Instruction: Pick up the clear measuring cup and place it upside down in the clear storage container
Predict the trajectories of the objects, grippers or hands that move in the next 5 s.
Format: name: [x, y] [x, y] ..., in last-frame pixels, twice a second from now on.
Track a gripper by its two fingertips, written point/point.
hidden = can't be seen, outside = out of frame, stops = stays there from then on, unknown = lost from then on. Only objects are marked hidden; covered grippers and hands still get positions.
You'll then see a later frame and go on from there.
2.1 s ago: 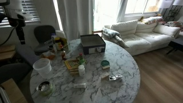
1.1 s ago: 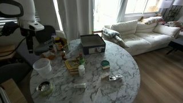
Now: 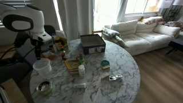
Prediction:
clear plastic measuring cup: [43, 68] [43, 69] [45, 69] [49, 69] [51, 70] [52, 70] [53, 70] [54, 68] [56, 67] [59, 67] [60, 67]
gripper: [39, 60]/[39, 53] [47, 62]/[46, 57] [49, 63]/[49, 63] [51, 62]/[51, 62] [51, 64]/[51, 64] [52, 64]/[52, 64] [53, 65]/[53, 65] [53, 63]/[52, 63] [53, 60]/[51, 58] [53, 57]/[52, 54] [57, 58]/[57, 54]

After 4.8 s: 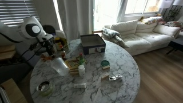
clear plastic measuring cup: [60, 67] [60, 67] [60, 67] [60, 67] [60, 67] [57, 64] [55, 59] [52, 49] [48, 40] [46, 35] [43, 28]
gripper: [54, 57]/[53, 54] [59, 60]/[61, 55] [59, 67]/[65, 61] [58, 71]/[66, 64] [58, 73]/[66, 67] [60, 71]/[66, 65] [60, 62]/[63, 57] [59, 52]/[61, 47] [54, 37]/[53, 34] [53, 35]/[51, 31] [49, 25]/[44, 22]

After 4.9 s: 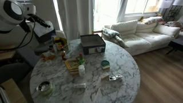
clear plastic measuring cup: [43, 29] [43, 27] [44, 26] [45, 26] [46, 30] [48, 34] [52, 35] [55, 34] [57, 35] [58, 38] [59, 40]
gripper: [50, 27]/[46, 23] [49, 24]/[44, 21] [52, 19]/[46, 16] [50, 23]/[43, 21] [52, 25]/[45, 25] [53, 30]/[47, 30] [56, 31]/[50, 30] [59, 28]/[54, 28] [59, 29]/[54, 29] [61, 30]/[54, 30] [62, 31]/[55, 31]

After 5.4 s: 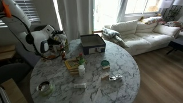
gripper: [62, 31]/[55, 31] [62, 31]/[55, 31] [60, 33]/[53, 33] [52, 41]/[51, 41] [54, 42]/[54, 42] [54, 43]/[54, 43] [55, 41]/[55, 41] [55, 40]/[55, 40] [56, 40]/[56, 40] [57, 46]/[57, 46] [58, 43]/[58, 43]

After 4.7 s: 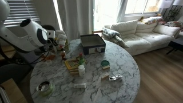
clear plastic measuring cup: [61, 41] [61, 41] [61, 41] [62, 42] [62, 42] [63, 42] [63, 42] stops
gripper: [57, 45]/[57, 45] [58, 44]/[58, 44] [58, 44]/[58, 44] [57, 45]/[57, 44] [57, 45]/[57, 45] [59, 45]/[59, 45] [59, 44]/[59, 44] [60, 44]/[60, 44] [62, 39]/[61, 39] [63, 32]/[63, 32] [64, 34]/[64, 34]

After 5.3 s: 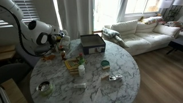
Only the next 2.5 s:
clear plastic measuring cup: [64, 43] [65, 44] [65, 45] [63, 47] stops
gripper: [65, 34]/[65, 34] [63, 35]/[63, 35] [62, 38]/[62, 38] [59, 42]/[59, 41] [66, 33]/[63, 31] [61, 27]/[53, 25]

